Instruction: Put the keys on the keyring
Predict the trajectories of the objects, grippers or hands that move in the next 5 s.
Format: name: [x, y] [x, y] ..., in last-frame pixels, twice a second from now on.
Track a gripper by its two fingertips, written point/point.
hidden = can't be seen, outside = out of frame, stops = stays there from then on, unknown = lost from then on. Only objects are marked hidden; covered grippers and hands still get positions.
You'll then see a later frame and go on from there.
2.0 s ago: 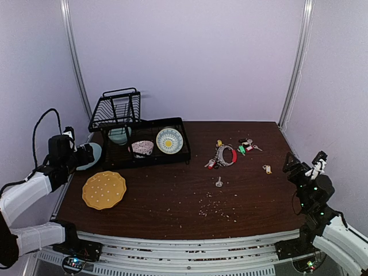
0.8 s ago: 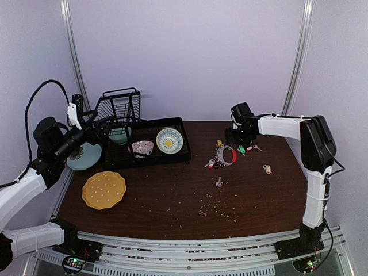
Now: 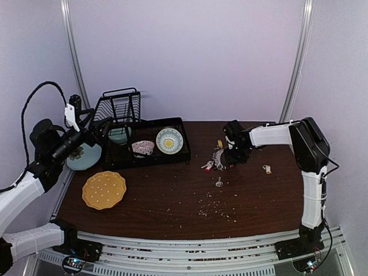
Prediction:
large keyring with red handle: [221, 158] [215, 189] [216, 190] [217, 191] [217, 192] [215, 192] [208, 183] [183, 157] [163, 165] [159, 166] [156, 164]
small silver key: [219, 182] [222, 199] stops
left gripper: [95, 110]/[112, 119] [93, 109]/[110, 117] [93, 109]/[110, 117] [93, 109]/[110, 117] [94, 110]/[111, 118] [94, 110]/[112, 118] [98, 111]/[114, 120] [119, 123]/[127, 135] [147, 145]/[146, 153] [154, 152]/[152, 158] [153, 153]/[153, 156]
right gripper: [228, 163]/[233, 164] [221, 192]/[225, 193] [215, 186]/[220, 187] [208, 180]/[214, 181] [206, 180]/[211, 181] [206, 181]/[209, 182] [203, 170]/[205, 171] [187, 143]/[187, 146] [167, 139]/[167, 141] [159, 147]/[159, 149] [155, 151]/[155, 154]

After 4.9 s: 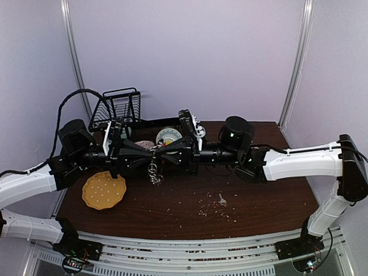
large keyring with red handle: [156, 164] [156, 164] [156, 164] [157, 169] [157, 176] [157, 181] [156, 181] [181, 184] [182, 191] [171, 153] [167, 168]
left gripper: [154, 153]/[153, 156] [153, 153]/[152, 156] [152, 153]/[152, 156] [153, 156]/[152, 159] [154, 162]/[153, 164] [155, 165]/[154, 169] [154, 163]/[154, 171] [151, 156]/[149, 170] stops
right gripper: [155, 151]/[155, 154] [155, 151]/[156, 156] [156, 150]/[157, 157] [156, 152]/[156, 159] [155, 158]/[155, 162] [155, 162]/[155, 165] [156, 164]/[157, 167] [175, 171]/[176, 174] [182, 178]/[183, 181] [170, 136]/[171, 139] [165, 148]/[166, 151]

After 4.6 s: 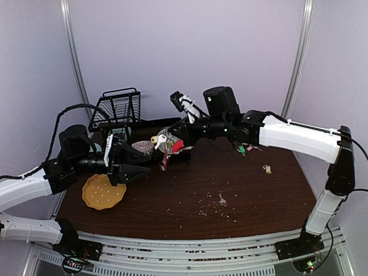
large keyring with red handle: [169, 147] [167, 172] [164, 195] [162, 184] [159, 174] [163, 179] [166, 185] [162, 179] [160, 176] stops
left gripper: [151, 157]/[151, 171] [151, 158]/[151, 171] [151, 159]/[151, 171] [152, 160]/[152, 169] [153, 161]/[152, 167] [155, 164]/[155, 169] [156, 165]/[156, 169] [152, 161]/[150, 174] [156, 167]/[155, 175] [158, 165]/[157, 172] [157, 163]/[156, 168]
right gripper: [168, 130]/[170, 133] [164, 151]/[165, 154] [160, 172]/[161, 174] [159, 167]/[160, 169] [158, 162]/[158, 165] [157, 163]/[158, 166] [155, 162]/[156, 165] [157, 161]/[157, 164] [157, 158]/[158, 161] stops

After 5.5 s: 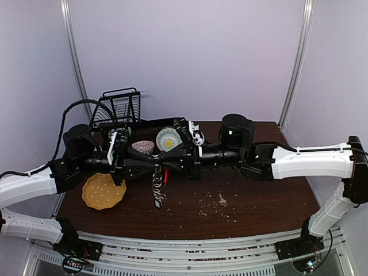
large keyring with red handle: [160, 178] [159, 178] [149, 183] [147, 186] [147, 184] [146, 180] [146, 176] [149, 180] [151, 184] [152, 183] [156, 181]
left gripper: [156, 162]/[155, 167] [155, 162]/[154, 165] [146, 168]/[146, 171] [141, 175]/[140, 178] [143, 167]/[142, 169] [143, 160]/[142, 162] [141, 158]/[140, 161] [145, 164]/[145, 166] [150, 170]/[150, 172] stops
right gripper: [156, 158]/[156, 161] [156, 159]/[157, 167] [159, 163]/[160, 175] [160, 168]/[161, 174] [155, 171]/[157, 178] [154, 163]/[156, 171] [154, 161]/[155, 169] [199, 155]/[202, 162] [246, 150]/[249, 155] [252, 150]/[254, 156] [231, 147]/[244, 148]

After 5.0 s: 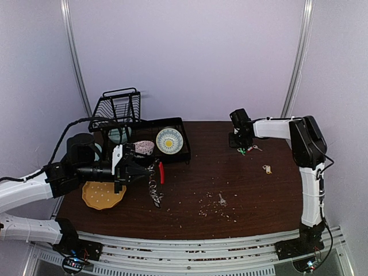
large keyring with red handle: [156, 181] [155, 182] [154, 181] [153, 180] [152, 177] [152, 175] [156, 173] [155, 170] [152, 170] stops
key with green tag: [241, 150] [241, 150] [242, 152] [230, 157] [197, 168] [168, 176] [168, 175] [165, 180] [191, 199] [199, 204] [195, 201]
left gripper: [152, 171]/[151, 174] [152, 171]/[151, 174] [151, 170]/[150, 173] [150, 168]/[149, 170] [149, 162]/[148, 165] [148, 157]/[148, 160] [152, 156]/[151, 159] [151, 154]/[150, 156] stops
right gripper: [231, 147]/[244, 148] [235, 148]/[244, 149] [237, 150]/[243, 150] [226, 153]/[230, 154] [195, 158]/[197, 160] [167, 162]/[168, 165] [162, 162]/[162, 165] [162, 166]/[163, 168] [190, 188]/[192, 189] [195, 197]/[198, 197] [183, 195]/[190, 195]

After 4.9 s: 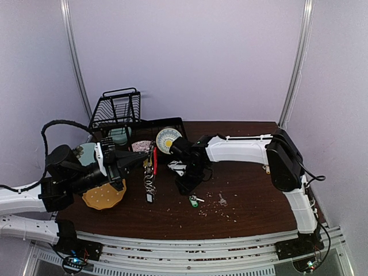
large keyring with red handle: [151, 170] [151, 169] [151, 169] [151, 168] [151, 168] [151, 167] [151, 167] [151, 167] [150, 168] [149, 171] [146, 177]
key with green tag: [195, 201] [195, 201] [195, 202] [195, 202] [195, 202] [194, 201] [194, 201] [192, 199] [178, 179] [164, 170] [152, 173]
left gripper: [149, 154]/[149, 156] [149, 154]/[149, 156] [149, 154]/[149, 156] [149, 154]/[149, 156] [149, 154]/[149, 156] [149, 154]/[149, 156] [149, 154]/[149, 156] [149, 154]/[149, 156] [148, 154]/[148, 157] [146, 157]/[146, 159] [142, 162]/[142, 164]
right gripper: [182, 194]/[189, 194] [188, 197]/[198, 199] [191, 199]/[202, 203] [191, 199]/[202, 204] [191, 199]/[201, 204] [192, 197]/[201, 202] [192, 197]/[199, 202] [190, 195]/[196, 199] [176, 171]/[179, 174] [164, 160]/[164, 162] [152, 162]/[153, 165]

